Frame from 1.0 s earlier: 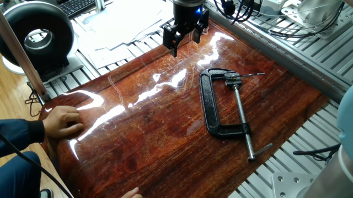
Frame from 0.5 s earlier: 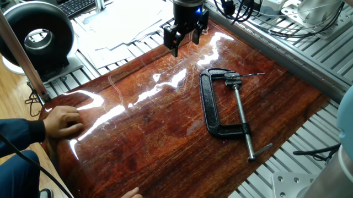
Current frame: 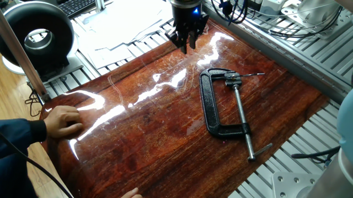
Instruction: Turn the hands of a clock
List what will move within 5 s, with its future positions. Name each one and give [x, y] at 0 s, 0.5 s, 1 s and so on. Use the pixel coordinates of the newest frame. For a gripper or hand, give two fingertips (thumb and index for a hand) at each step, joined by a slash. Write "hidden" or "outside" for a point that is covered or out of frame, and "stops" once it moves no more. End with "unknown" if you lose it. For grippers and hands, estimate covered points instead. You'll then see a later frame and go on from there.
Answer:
black C-clamp: [227, 108] [227, 108] [227, 108] [227, 108] [227, 108] [227, 108] [227, 108] [223, 106] [215, 102] [207, 85] [209, 76]
thin clock hands: [248, 75] [248, 75] [248, 75] [248, 75] [248, 75] [248, 75] [248, 75] [250, 78] [253, 84] [247, 82] [245, 83]
hand on the right: [137, 189]/[141, 196] [138, 189]/[142, 196] [138, 189]/[142, 196] [138, 189]/[142, 196] [138, 189]/[142, 196] [138, 189]/[142, 196] [173, 175]/[188, 182] [213, 148]/[233, 157] [211, 144]/[219, 148] [173, 108]/[180, 114] [163, 85]/[166, 90]
gripper: [189, 50]/[189, 50] [200, 38]/[200, 38] [230, 32]/[230, 32] [240, 33]/[240, 33] [239, 33]/[239, 33] [241, 38]/[241, 38] [245, 57]/[245, 57] [251, 67]/[251, 67] [255, 69]/[255, 69] [260, 71]/[260, 71] [261, 71]/[261, 71]

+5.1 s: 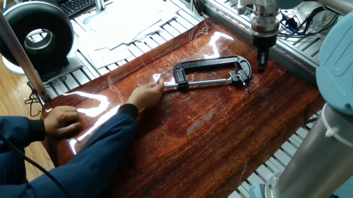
thin clock hands: [244, 84] [244, 84] [244, 84] [244, 84] [240, 83] [237, 83] [233, 82] [229, 80] [226, 76] stops
hand on the right: [161, 80]/[163, 86] [144, 145]/[148, 149] [133, 183]/[139, 187] [130, 182]/[135, 186] stops
gripper: [261, 72]/[261, 71] [259, 77]/[259, 77] [256, 89]/[256, 89] [250, 95]/[251, 95] [246, 92]/[246, 92] [241, 89]/[241, 88] [235, 85]/[235, 85] [232, 82]/[232, 82] [227, 80]/[227, 80] [227, 79]/[227, 79] [234, 81]/[234, 81]

